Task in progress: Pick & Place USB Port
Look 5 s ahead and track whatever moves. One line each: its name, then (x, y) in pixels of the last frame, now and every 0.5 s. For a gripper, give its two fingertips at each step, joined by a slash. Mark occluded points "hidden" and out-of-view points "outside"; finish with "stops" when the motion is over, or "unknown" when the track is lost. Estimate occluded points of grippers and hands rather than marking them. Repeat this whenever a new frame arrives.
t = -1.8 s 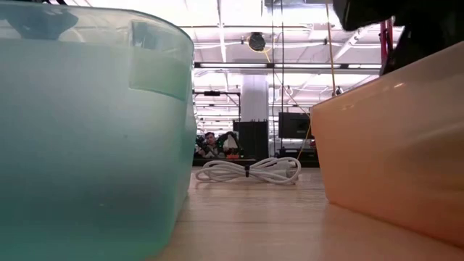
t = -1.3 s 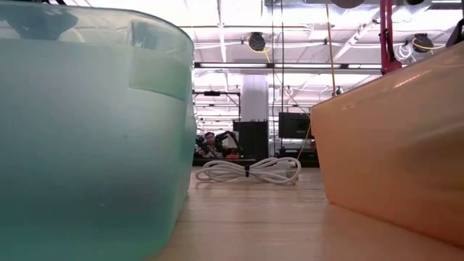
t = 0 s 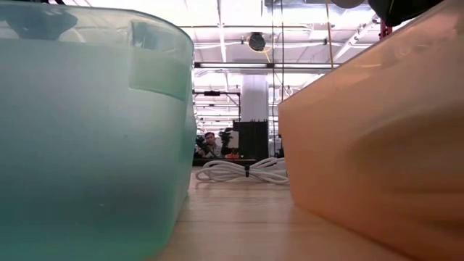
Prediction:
left gripper: (35, 62)/(48, 62) (35, 62)/(48, 62) (35, 62)/(48, 62) (35, 62)/(48, 62) (35, 62)/(48, 62) (38, 62)/(51, 62) (91, 73)/(105, 73) (83, 85)/(100, 85) (79, 93)/(97, 93) (78, 96)/(96, 96) (77, 100)/(95, 100)
right gripper: (424, 116)/(450, 112) (424, 116)/(450, 112) (424, 102)/(450, 98) (413, 97)/(438, 93) (388, 70)/(408, 66) (341, 15)/(347, 11) (262, 48)/(271, 48) (260, 99)/(269, 100) (254, 129)/(264, 130) (244, 147)/(256, 145) (234, 165)/(248, 159)

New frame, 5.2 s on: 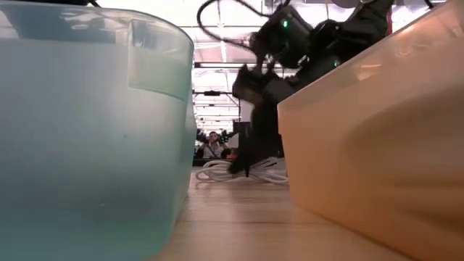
white cable with black tie: (248, 171) (252, 171) (247, 106) (190, 22) (141, 4) hidden hidden hidden hidden hidden hidden
left gripper: (76, 102)/(94, 102) (78, 106)/(97, 106) (78, 109)/(96, 109) (71, 107)/(89, 107) (65, 105)/(83, 105) outside outside outside outside outside outside
right gripper: (230, 172)/(245, 165) (241, 177)/(250, 172) (232, 114)/(239, 110) (172, 28)/(181, 23) (115, 33)/(126, 27) (85, 96)/(98, 89) (54, 159)/(69, 152) (44, 152)/(74, 144) (30, 93)/(69, 84) (14, 47)/(58, 35) outside

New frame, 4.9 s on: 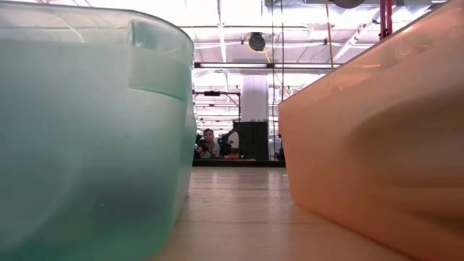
translucent teal bin: (91, 127) (91, 127) (95, 127) (97, 122) (99, 125) stops
left gripper: outside outside outside outside outside outside (67, 121)/(74, 121) (112, 73)/(122, 70) (129, 85)/(140, 82) (137, 121)/(148, 117) (133, 173)/(144, 169)

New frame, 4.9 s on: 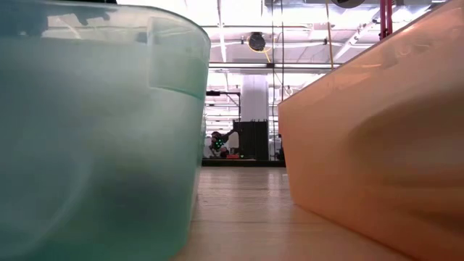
left gripper: (134, 170)/(145, 167) (127, 181)/(141, 178) (117, 181)/(138, 178) (81, 187)/(111, 181) (91, 129)/(117, 122) (114, 55)/(132, 48) (116, 28)/(128, 22) (104, 31)/(113, 28) (92, 35)/(97, 34) (89, 37)/(93, 37) (88, 38)/(92, 38)

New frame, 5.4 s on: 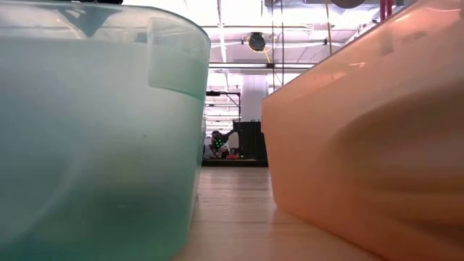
translucent orange bin: (378, 137) (378, 137) (378, 137) (378, 137) (381, 138) (384, 140) (388, 141) stops
left gripper: (88, 38)/(92, 38) (88, 38)/(92, 38) (87, 68)/(95, 68) (85, 80)/(94, 80) stops
right gripper: outside outside (354, 7)/(381, 13) outside outside outside outside outside outside (419, 15)/(429, 11) (355, 56)/(364, 57)

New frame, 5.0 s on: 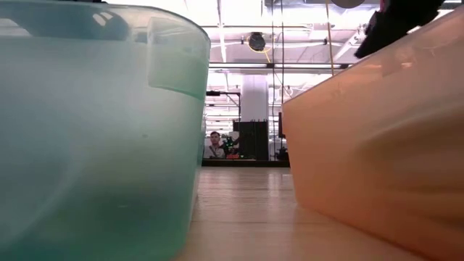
left gripper: (83, 80)/(92, 80) (94, 102)/(105, 102) (116, 130)/(127, 130) (116, 143)/(127, 143) (116, 140)/(127, 140) (116, 127)/(127, 127) (72, 62)/(138, 58) (72, 0)/(163, 10) (76, 1)/(173, 14) (78, 2)/(180, 14) (80, 2)/(182, 12)
right gripper: (355, 56)/(364, 57) (337, 120)/(355, 120) (337, 159)/(355, 159) (343, 170)/(361, 170) (328, 166)/(347, 166) (297, 149)/(319, 149) (267, 45)/(307, 31) (266, 11)/(306, 4) outside outside outside

